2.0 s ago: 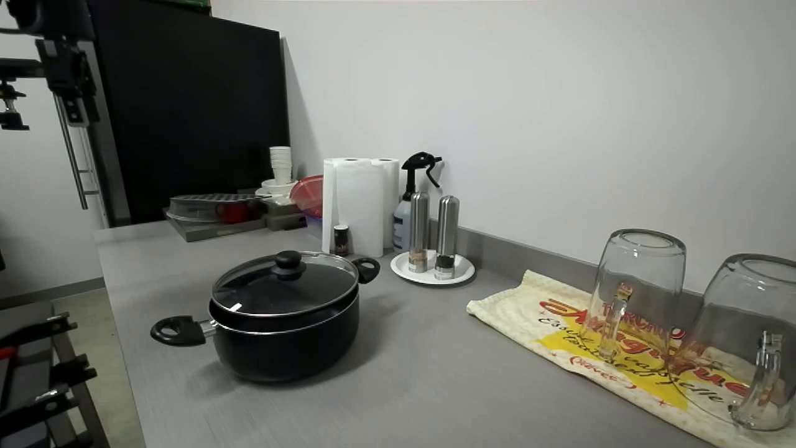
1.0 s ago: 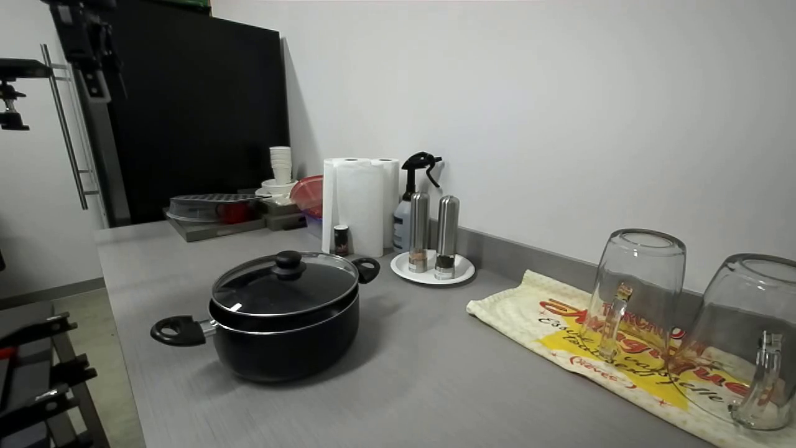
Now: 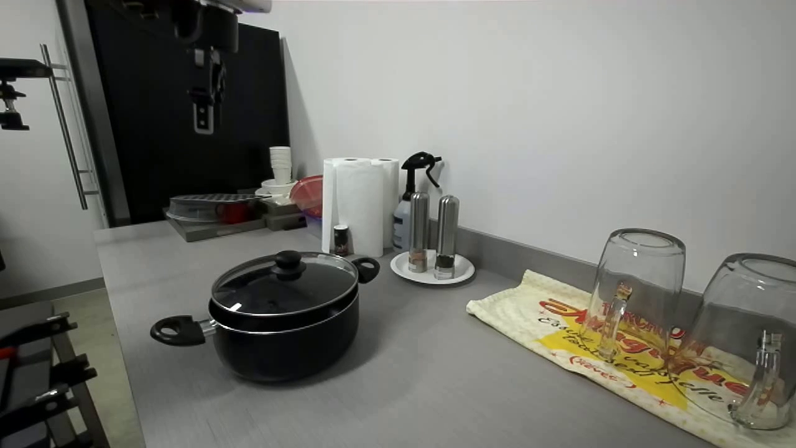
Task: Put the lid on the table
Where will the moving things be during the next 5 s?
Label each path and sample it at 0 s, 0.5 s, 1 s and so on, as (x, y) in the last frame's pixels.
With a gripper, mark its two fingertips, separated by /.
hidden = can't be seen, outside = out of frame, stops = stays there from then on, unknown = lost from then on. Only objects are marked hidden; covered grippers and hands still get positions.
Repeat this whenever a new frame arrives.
gripper: (206, 134)/(215, 130) (229, 182)/(238, 173) (259, 192)/(269, 181) (269, 218)/(277, 204) (277, 231)/(285, 219) (275, 241)/(286, 228) (271, 252)/(281, 239) (269, 260)/(281, 246) (272, 259)/(285, 244) (274, 259)/(287, 244) (273, 266)/(285, 252)

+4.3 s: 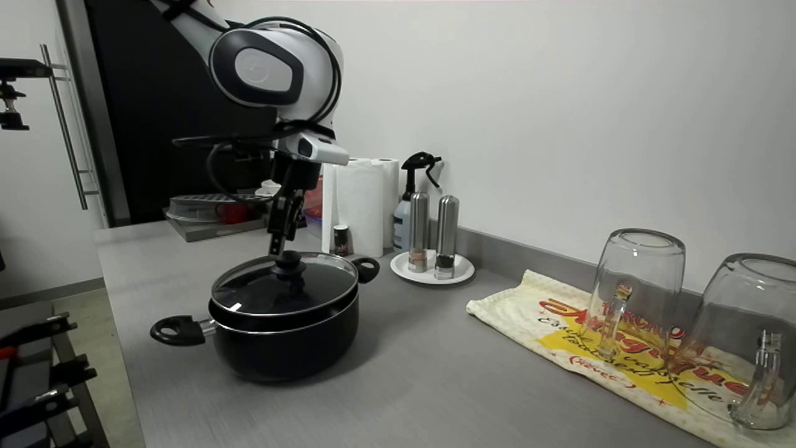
glass pot lid with black knob: (285, 284) (285, 284) (284, 270) (284, 253) (284, 236) (260, 177) (260, 168) (262, 173) (266, 215) (262, 240) (272, 257)
gripper: (275, 257)/(288, 242) (273, 264)/(286, 248) (276, 269)/(282, 260) (277, 267)/(284, 258) (275, 221)/(281, 214) (254, 155)/(257, 153) (243, 121)/(242, 125) (263, 156)/(259, 159) (265, 201)/(260, 201) (262, 228)/(257, 227) (272, 251)/(268, 248)

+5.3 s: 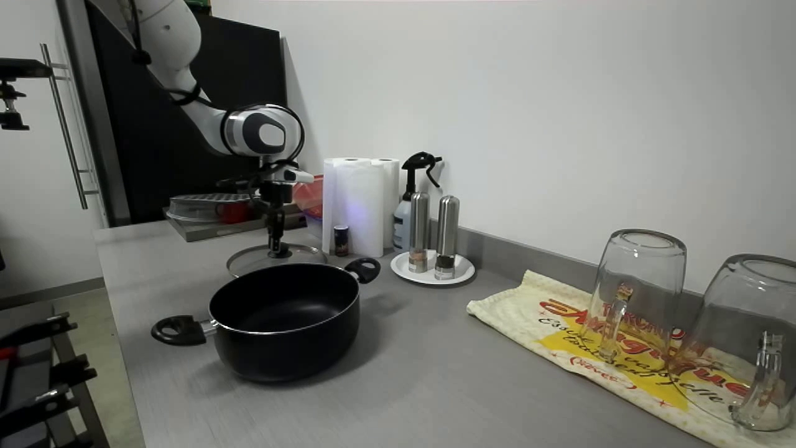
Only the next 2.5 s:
glass pot lid with black knob: (277, 260) (284, 260) (287, 265) (290, 269) stops
gripper: (276, 252)/(274, 249) (282, 252)/(281, 249) (283, 258)/(282, 254) (285, 261)/(285, 257) stops

